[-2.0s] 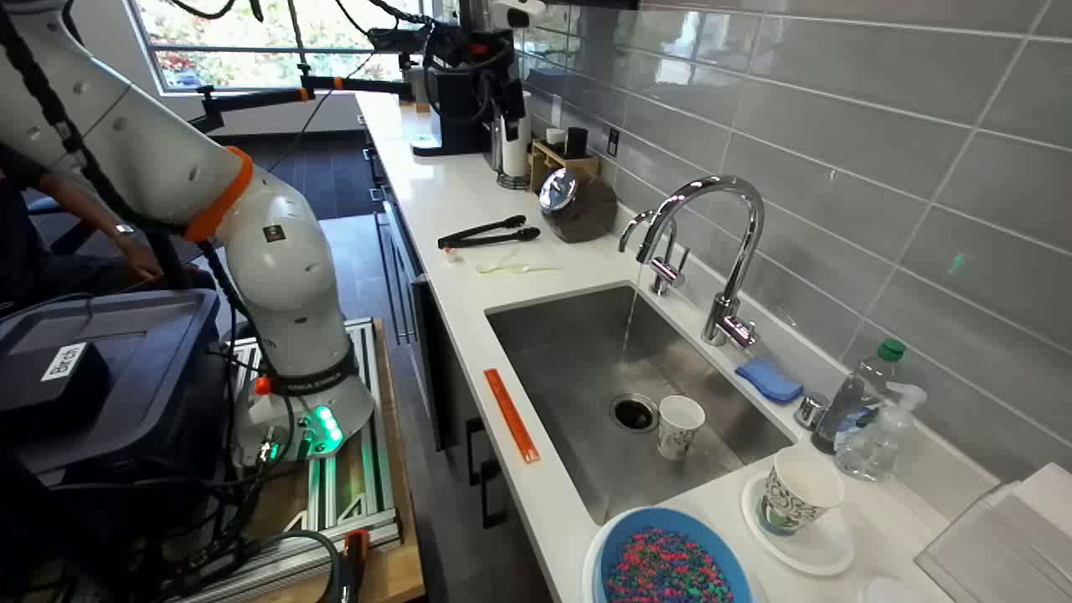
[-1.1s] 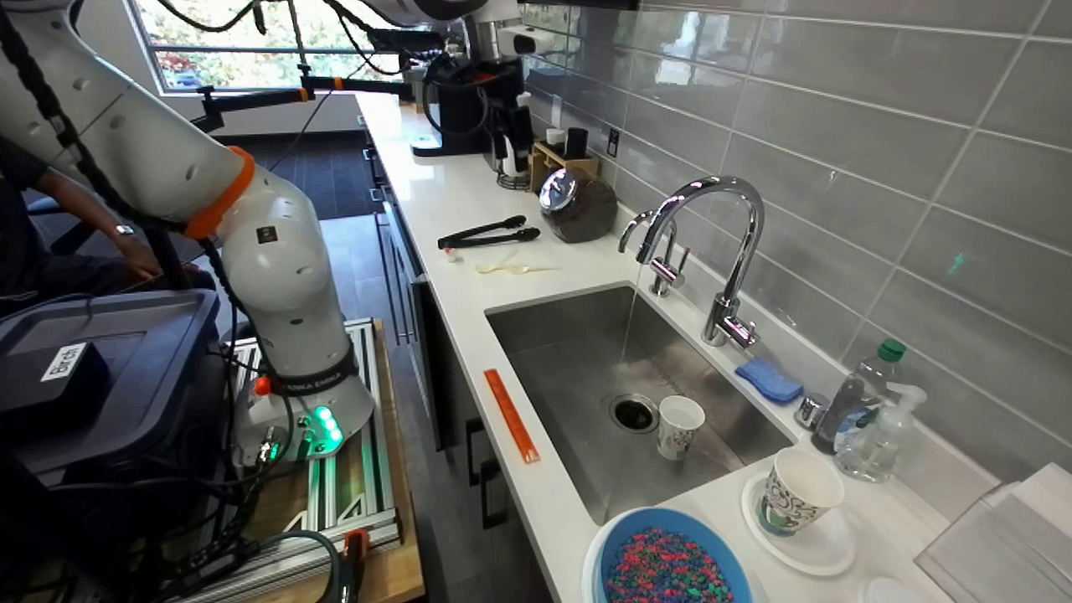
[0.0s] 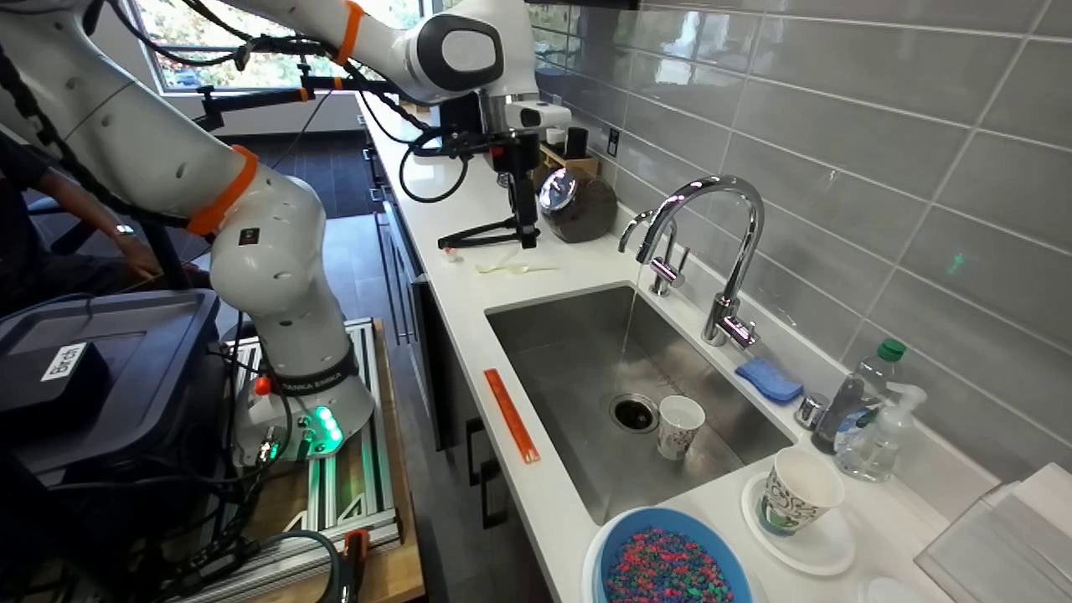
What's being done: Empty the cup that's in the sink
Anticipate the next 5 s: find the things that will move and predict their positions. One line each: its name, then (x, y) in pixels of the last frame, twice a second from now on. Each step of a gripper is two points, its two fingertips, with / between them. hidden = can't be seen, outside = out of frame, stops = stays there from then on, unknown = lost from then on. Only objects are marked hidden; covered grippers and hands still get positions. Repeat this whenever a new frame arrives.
gripper: (531, 248)/(524, 237) (569, 281)/(567, 259) (599, 332)/(597, 302) (594, 359)/(594, 328) (596, 359)/(595, 327) (608, 370)/(606, 337) (624, 389)/(620, 354) (642, 403)/(635, 369) (644, 407)/(637, 373) (653, 416)/(647, 381) (662, 426)/(655, 390)

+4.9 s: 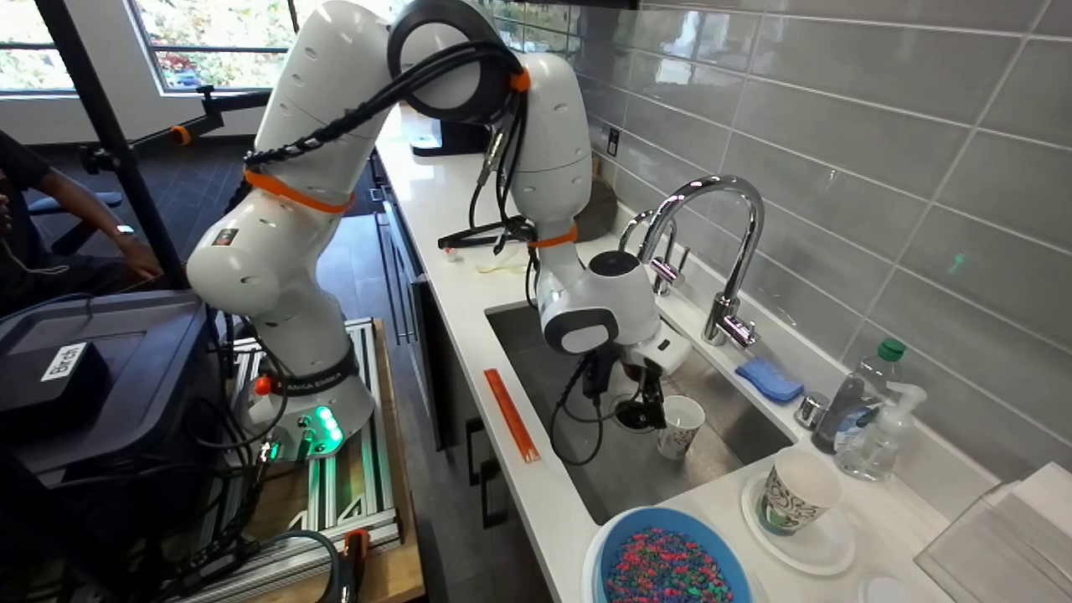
patterned white paper cup: (678, 427) (678, 427) (678, 427) (678, 427) (678, 427) (678, 427) (678, 427) (678, 429) (686, 437) (694, 448) (690, 446)
gripper: (660, 424)/(653, 388) (667, 437)/(661, 400) (672, 444)/(666, 406) (679, 449)/(674, 411) (683, 445)/(680, 423) (683, 446)/(681, 424) (682, 435)/(682, 434) (682, 434)/(681, 433) (689, 433)/(689, 432) stops

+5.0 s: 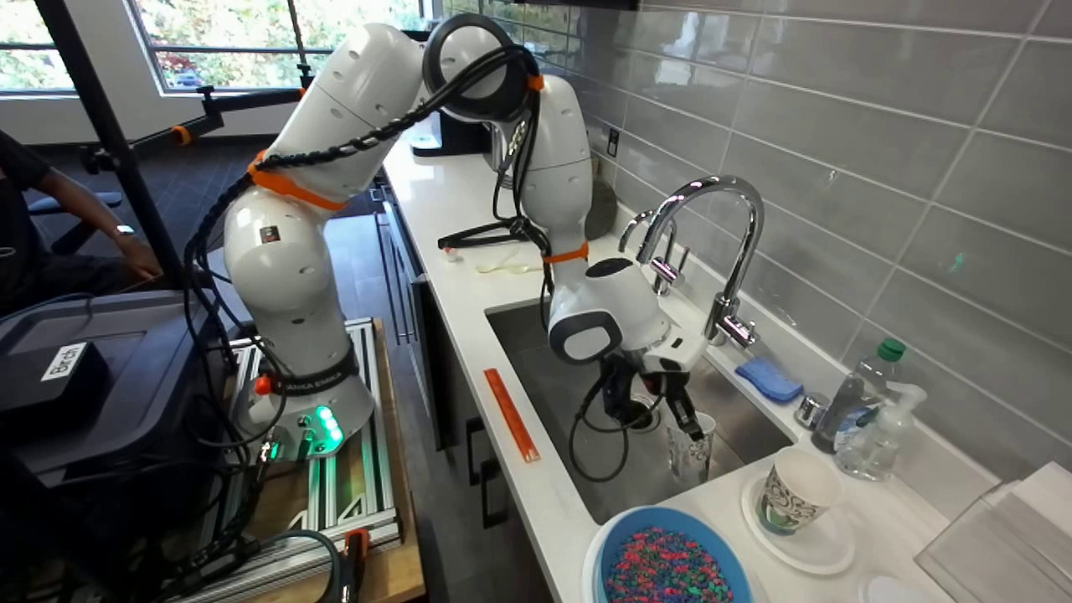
patterned white paper cup: (690, 446) (682, 439) (677, 434) (677, 429) (678, 425) (679, 420) (680, 416) (682, 411) (684, 408) stops
gripper: (696, 435)/(696, 434) (689, 424)/(688, 423) (682, 412)/(682, 411) (681, 404)/(680, 403) (680, 399)/(680, 399) (681, 392)/(680, 392) (682, 387)/(681, 387) (683, 382)/(682, 382) (684, 378)/(684, 378) stops

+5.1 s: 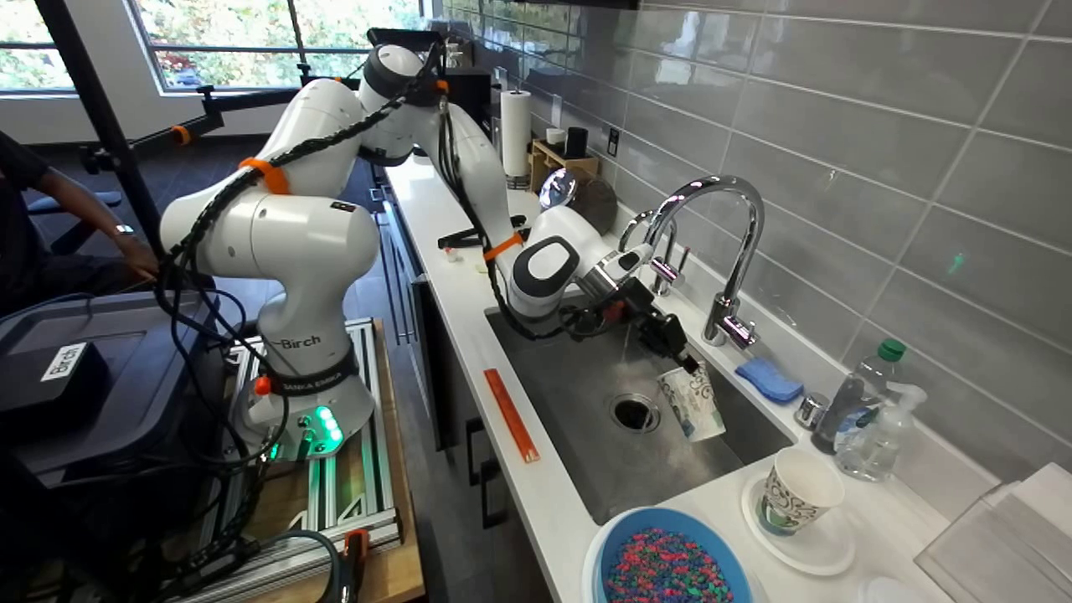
patterned white paper cup: (692, 402) (698, 396) (703, 392) (706, 391) (710, 386) (712, 381) (713, 376) (714, 372) (715, 369) stops
gripper: (690, 370)/(690, 371) (695, 361)/(694, 362) (698, 356)/(697, 357) (701, 354)/(700, 354) (704, 348)/(703, 349) (705, 343)/(704, 344) (705, 338)/(705, 339) (705, 335)/(704, 336) (705, 330)/(704, 331) stops

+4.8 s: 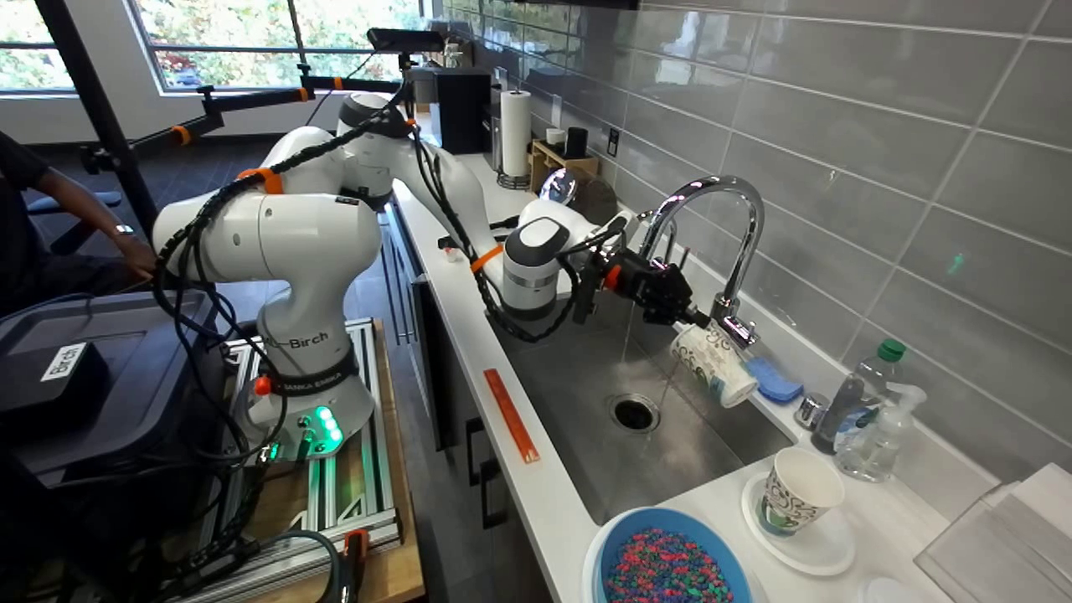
patterned white paper cup: (714, 365) (717, 359) (724, 347) (728, 341) (730, 338) stops
gripper: (704, 327)/(703, 328) (704, 322)/(703, 323) (710, 309)/(710, 310) (713, 301)/(713, 303) (715, 297)/(714, 298) stops

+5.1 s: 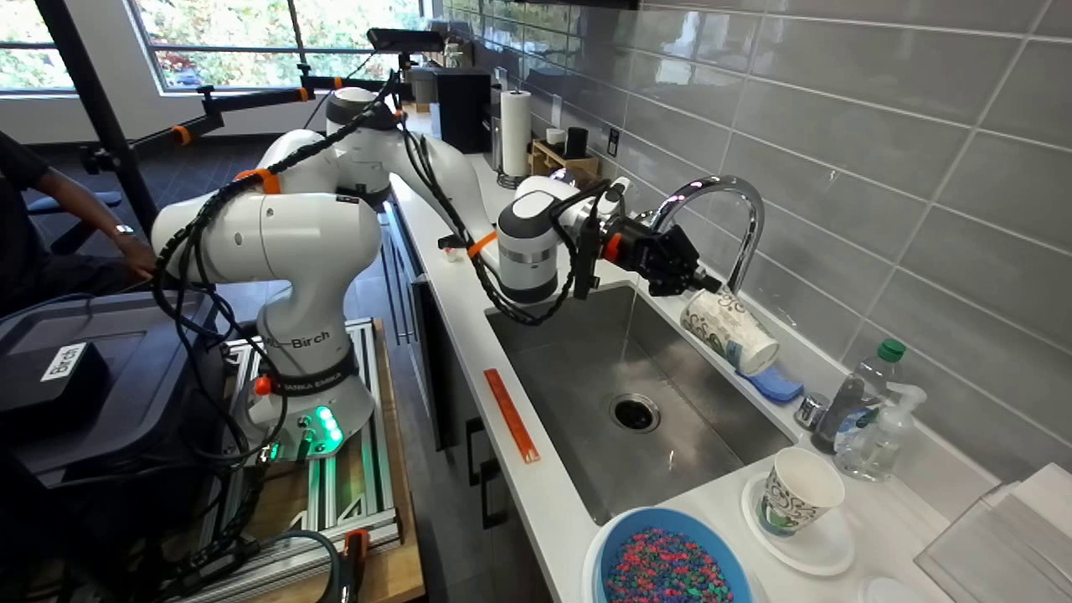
patterned white paper cup: (729, 332) (715, 349) (702, 371) (696, 394) (688, 414) (679, 420) (665, 420) (654, 425) stops
gripper: (715, 292)/(714, 293) (704, 307)/(704, 308) (694, 334)/(693, 334) (693, 358)/(692, 359) (689, 383)/(688, 383) (683, 399)/(682, 398) (673, 401)/(672, 400) (659, 415)/(658, 414) (657, 424)/(657, 423) stops

